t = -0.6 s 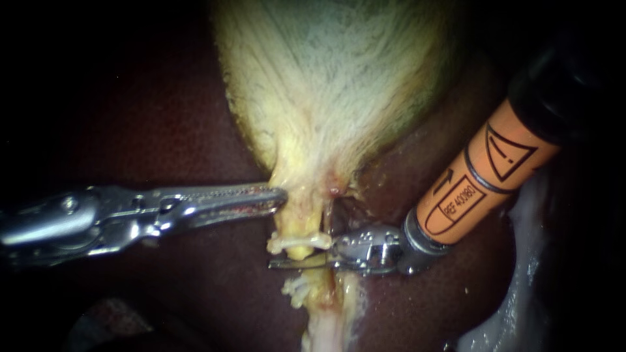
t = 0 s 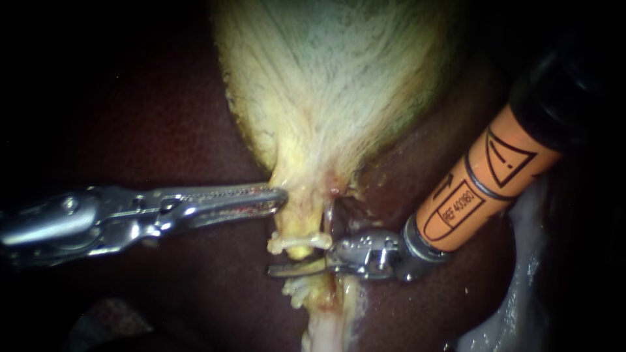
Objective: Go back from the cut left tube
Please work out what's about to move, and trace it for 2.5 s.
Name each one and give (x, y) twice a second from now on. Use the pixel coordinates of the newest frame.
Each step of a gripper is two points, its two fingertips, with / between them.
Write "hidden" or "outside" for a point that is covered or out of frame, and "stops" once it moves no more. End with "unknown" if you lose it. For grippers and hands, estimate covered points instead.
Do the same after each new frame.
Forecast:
clipped yellow tube: (300, 225) (300, 225) (300, 223) (300, 223) (308, 223) (315, 223)
left gripper: (288, 195)/(283, 203) (288, 195)/(283, 203) (287, 193)/(283, 201) (288, 193)/(283, 201) (300, 192)/(295, 201) (312, 191)/(307, 201)
right gripper: (268, 270)/(268, 274) (273, 259)/(276, 294) (324, 270)/(332, 314) (417, 204)/(431, 253) (418, 199)/(431, 250) (419, 194)/(431, 247)

